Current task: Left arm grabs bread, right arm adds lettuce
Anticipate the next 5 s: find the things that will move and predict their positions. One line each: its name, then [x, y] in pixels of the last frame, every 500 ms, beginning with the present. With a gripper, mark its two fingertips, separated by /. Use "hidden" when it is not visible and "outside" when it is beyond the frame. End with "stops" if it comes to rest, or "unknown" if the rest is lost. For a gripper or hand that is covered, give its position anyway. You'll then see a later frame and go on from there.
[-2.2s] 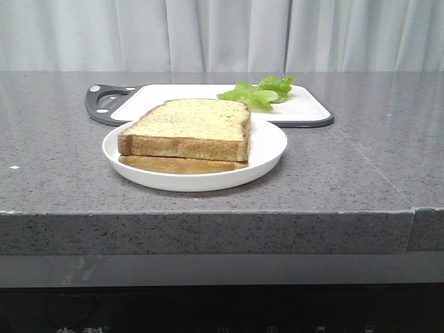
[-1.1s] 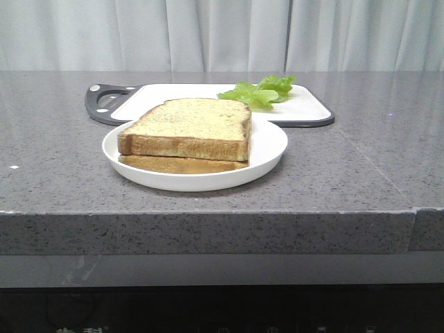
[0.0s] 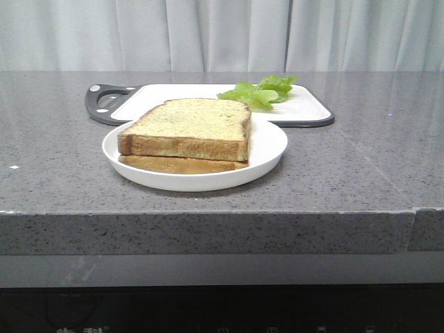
slice of bread: [187, 128] [187, 128] [187, 128] [187, 128] [187, 128] [188, 128] [175, 111] [106, 67] [64, 48] [59, 51] [58, 51]
robot's left gripper: outside outside outside [110, 84]/[137, 67] [138, 121]/[165, 107] [145, 121]/[157, 115] [151, 103]/[153, 102] outside outside stops
robot's right gripper: outside outside outside outside outside outside outside outside outside [363, 44]/[396, 58] [297, 55]/[318, 73]

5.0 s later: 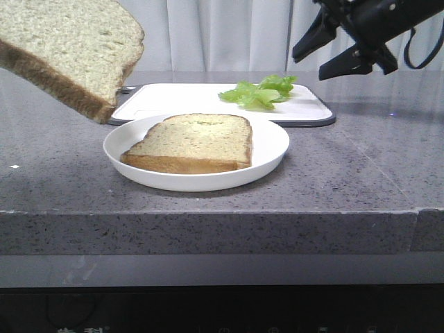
slice of bread: [58, 51] [58, 51] [58, 51] [58, 51] [58, 51] [58, 51] [58, 51] [86, 62] [134, 80] [181, 98] [187, 108]
green lettuce leaf: [258, 93] [249, 93] [237, 92] [232, 17] [210, 28] [190, 79] [192, 113] [193, 128] [193, 129] stops
robot's left gripper: outside outside outside outside outside outside outside outside [127, 6]/[128, 3] [143, 79]/[146, 74] [93, 91]/[113, 64]
robot's right gripper: [298, 54]/[319, 72] [259, 73]/[278, 89] [264, 78]/[266, 80] outside [257, 11]/[258, 14] [229, 48]/[231, 51] [224, 88]/[234, 100] [277, 49]/[297, 71] outside outside [363, 10]/[387, 31]

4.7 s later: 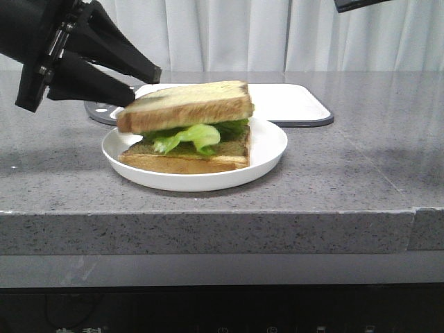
robot's left gripper: [135, 95]/[147, 74] [14, 73]/[39, 54] outside stops
robot's right gripper: outside [442, 26]/outside outside stops

